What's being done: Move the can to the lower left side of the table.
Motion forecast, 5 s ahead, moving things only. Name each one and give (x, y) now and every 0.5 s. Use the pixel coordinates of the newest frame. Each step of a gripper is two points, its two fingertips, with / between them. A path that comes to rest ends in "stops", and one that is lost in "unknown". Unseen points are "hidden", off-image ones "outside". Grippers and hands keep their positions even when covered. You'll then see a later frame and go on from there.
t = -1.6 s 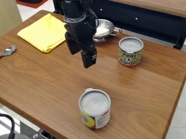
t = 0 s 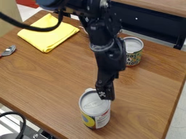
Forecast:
white and yellow can: (95, 109) (94, 108) (92, 105) (85, 99) (75, 91) (57, 82) (40, 74) (26, 70) (14, 67) (8, 66) (8, 66)
black robot gripper: (110, 99)/(116, 77) (109, 113)/(118, 91) (105, 119)/(117, 98) (96, 113)/(108, 93) (82, 104)/(96, 86) (64, 92)/(76, 75) (47, 82)/(58, 66) (31, 76)/(43, 60) (18, 71)/(30, 56) (16, 71)/(26, 55) (26, 73)/(35, 57)

